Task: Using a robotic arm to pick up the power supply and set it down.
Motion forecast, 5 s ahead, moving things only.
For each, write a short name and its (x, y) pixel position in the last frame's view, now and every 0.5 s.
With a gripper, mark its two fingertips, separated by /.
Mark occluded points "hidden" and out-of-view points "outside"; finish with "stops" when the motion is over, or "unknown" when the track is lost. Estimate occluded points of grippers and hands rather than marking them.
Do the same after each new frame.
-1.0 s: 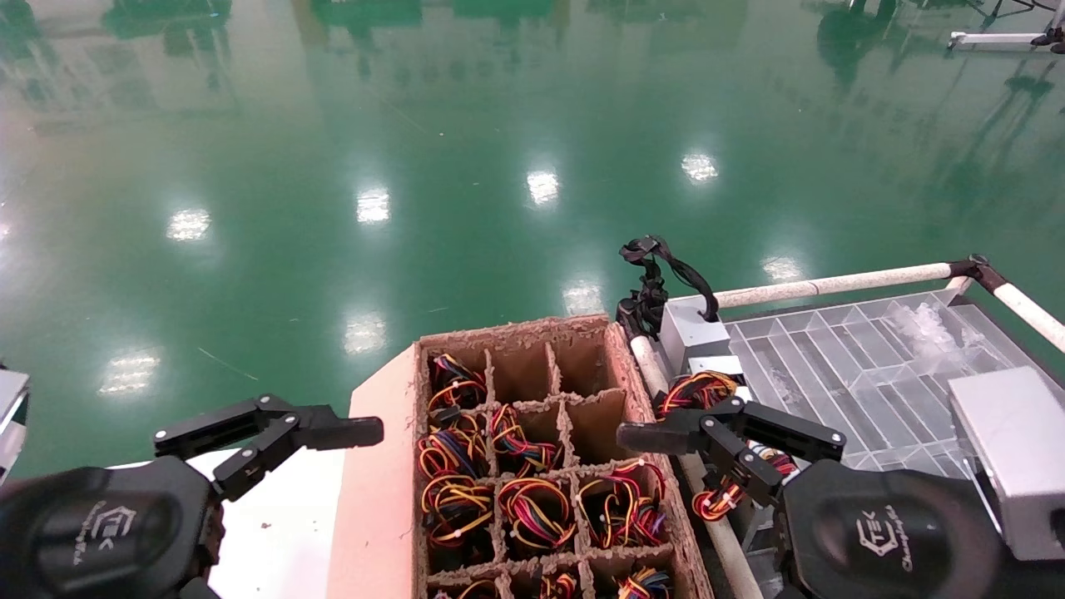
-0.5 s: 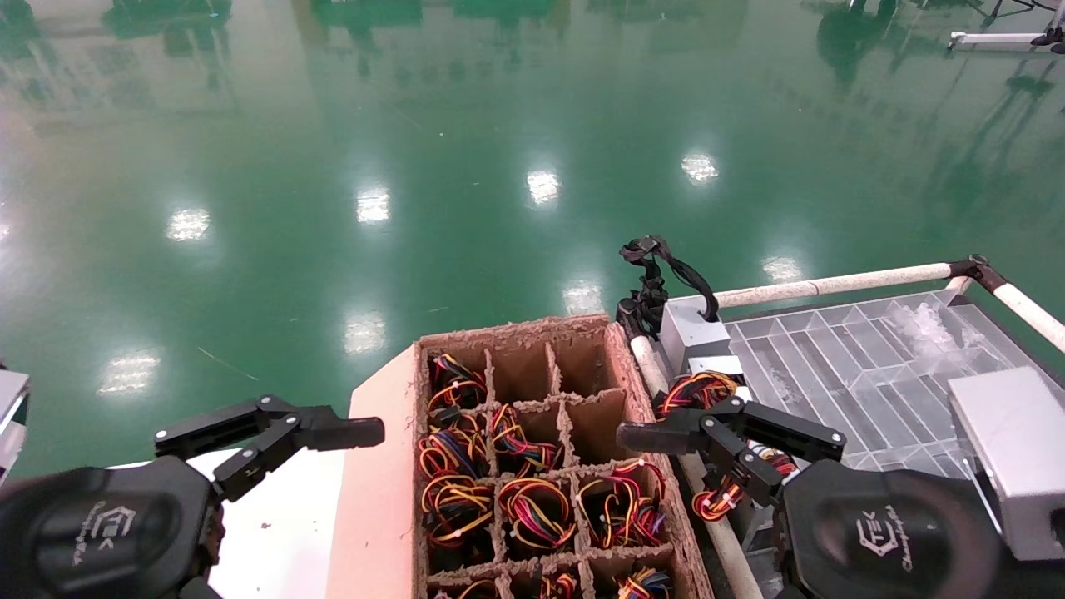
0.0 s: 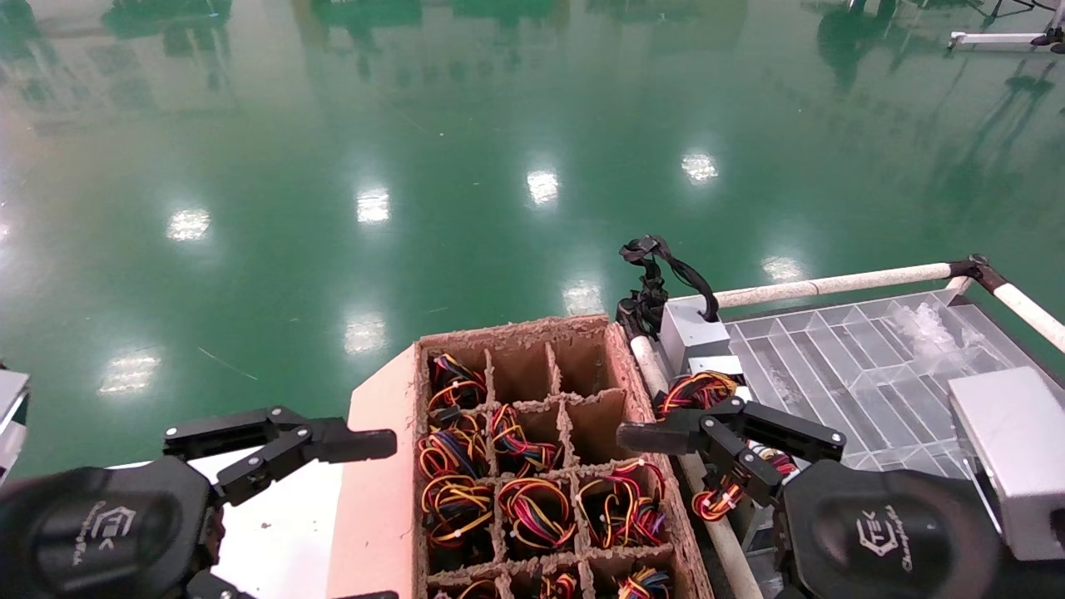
grey power supply with coloured wires: (641, 596) (641, 596) (641, 596) (641, 596) (640, 594) (638, 592) (636, 589) (637, 527) (639, 449) (842, 316) (945, 479)
robot's left gripper: outside/(388, 440) (404, 559)/(404, 466) (411, 522)/(411, 496) (412, 513)/(412, 504) (412, 513)/(412, 504) (412, 516)/(411, 501) (408, 544)/(407, 477) (392, 591)/(393, 446) outside/(381, 431) stops
robot's right gripper: outside/(629, 476) outside/(640, 495) outside/(655, 570) outside/(643, 562) outside/(642, 556) outside/(646, 577) (653, 576)/(652, 565) (646, 454)/(646, 448) (710, 315)/(711, 308) (929, 233)/(931, 225) (1032, 373)/(1033, 366)

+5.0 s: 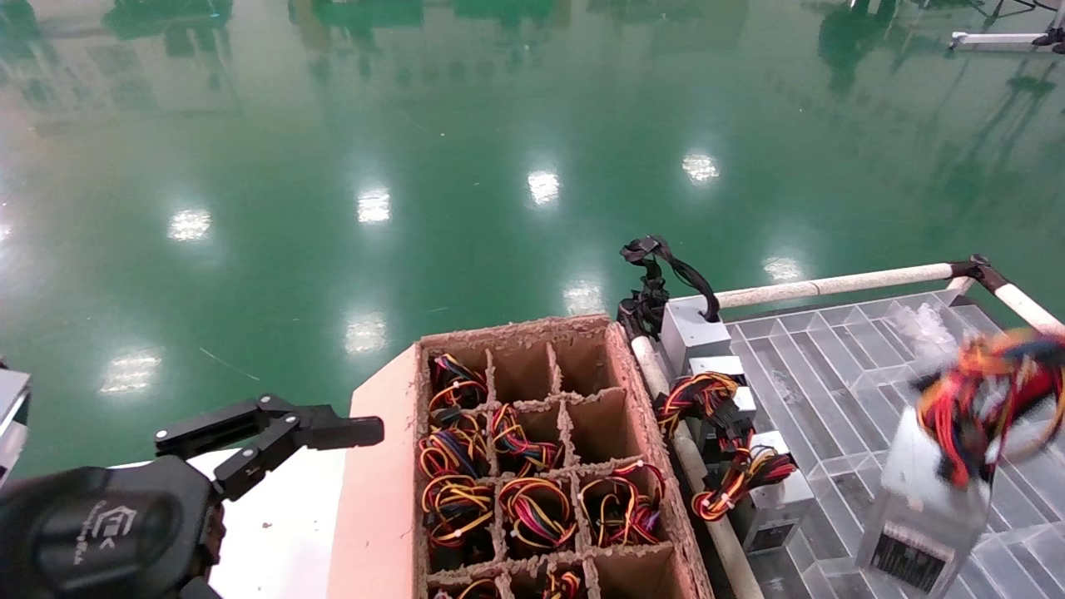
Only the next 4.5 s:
grey power supply with coloured wires: (945, 479) (895, 537) (842, 556) (816, 565) (810, 574) stops
robot's right gripper: (1032, 373)/(1033, 366) (976, 474)/(975, 467) (898, 499)/(897, 492) (857, 520)/(856, 513) (882, 554)/(881, 547) (890, 562)/(889, 551) (858, 561)/(855, 523) (820, 572)/(816, 486) (760, 589)/(754, 472) outside/(695, 471)

